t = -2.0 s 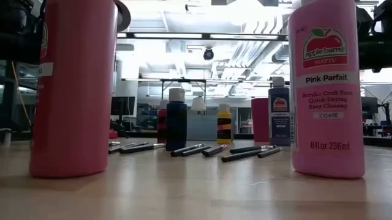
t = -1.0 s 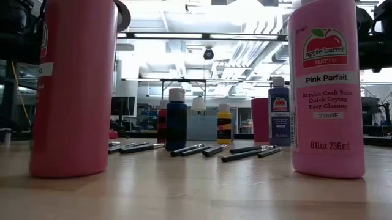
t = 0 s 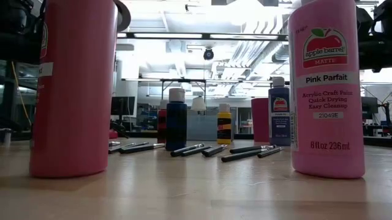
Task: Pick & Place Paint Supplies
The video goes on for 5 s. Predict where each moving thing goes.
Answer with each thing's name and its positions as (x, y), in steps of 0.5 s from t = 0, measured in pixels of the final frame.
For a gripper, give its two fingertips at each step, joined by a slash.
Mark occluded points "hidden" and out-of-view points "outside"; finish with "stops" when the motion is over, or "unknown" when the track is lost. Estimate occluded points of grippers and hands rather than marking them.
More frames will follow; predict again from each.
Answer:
robot's right gripper: (299, 59)/(298, 67) (299, 59)/(298, 67) (299, 59)/(298, 67) (308, 55)/(307, 65) (351, 36)/(352, 49) (390, 44)/outside outside outside outside outside outside

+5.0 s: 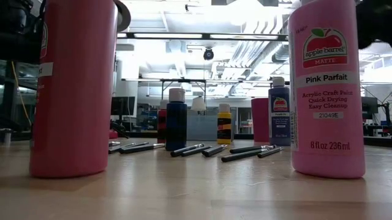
small yellow paint bottle: hidden hidden (232, 56) (227, 80) (224, 107) hidden hidden hidden hidden hidden hidden
robot's right gripper: outside (316, 14)/(324, 22) (246, 25)/(250, 30) (232, 74)/(234, 74) (227, 97)/(231, 98) (225, 109)/(231, 109) (224, 111)/(230, 112) (227, 112)/(233, 112) (226, 112)/(234, 112) (224, 97)/(233, 99) (229, 89)/(238, 91)

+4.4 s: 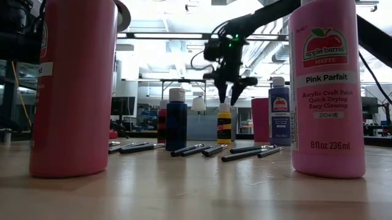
small yellow paint bottle: (224, 125) (224, 125) (224, 125) (224, 125) (228, 125) (222, 92) (225, 104) (229, 114) (228, 122) stops
robot's right gripper: (223, 102)/(232, 103) (230, 90)/(239, 92) (227, 101)/(234, 102) (224, 108)/(232, 109) (227, 108)/(231, 109) (222, 70)/(227, 72) (226, 95)/(232, 96) (229, 102)/(234, 103) (228, 110)/(234, 110) (227, 112)/(234, 112) (226, 99)/(236, 100)

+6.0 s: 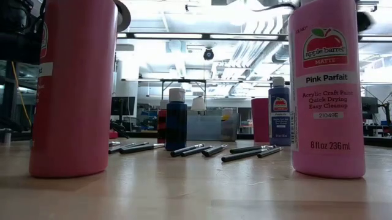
robot's right gripper: (342, 58)/(352, 61) outside outside outside outside outside outside outside outside outside outside

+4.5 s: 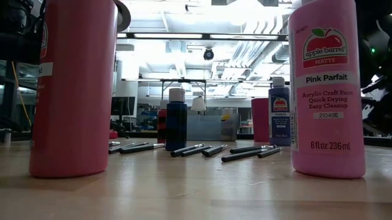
small dark green paint bottle: hidden hidden hidden hidden hidden (228, 104) (230, 109) (230, 113) (232, 115) (234, 117) (230, 123)
robot's right gripper: outside outside (384, 56)/(385, 67) (255, 31)/(259, 37) (223, 68)/(229, 71) (224, 93)/(230, 94) (225, 98)/(231, 99) (224, 102)/(231, 103) (226, 103)/(232, 105) (228, 105)/(234, 106) (227, 105)/(235, 106)

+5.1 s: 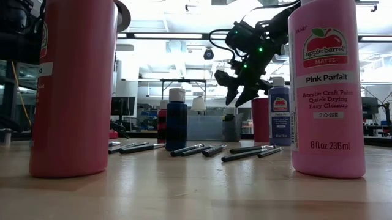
small pink paint bottle: hidden hidden hidden hidden hidden hidden hidden (219, 73) (211, 105) (214, 113) (217, 121)
robot's right gripper: (227, 105)/(235, 106) (228, 87)/(235, 90) (283, 75)/(281, 80) (323, 88)/(310, 91) (319, 95)/(303, 100) (310, 95)/(302, 98) (255, 47)/(254, 52) (215, 59)/(219, 61) (207, 92)/(213, 93) (212, 101)/(216, 101) (210, 94)/(214, 95)

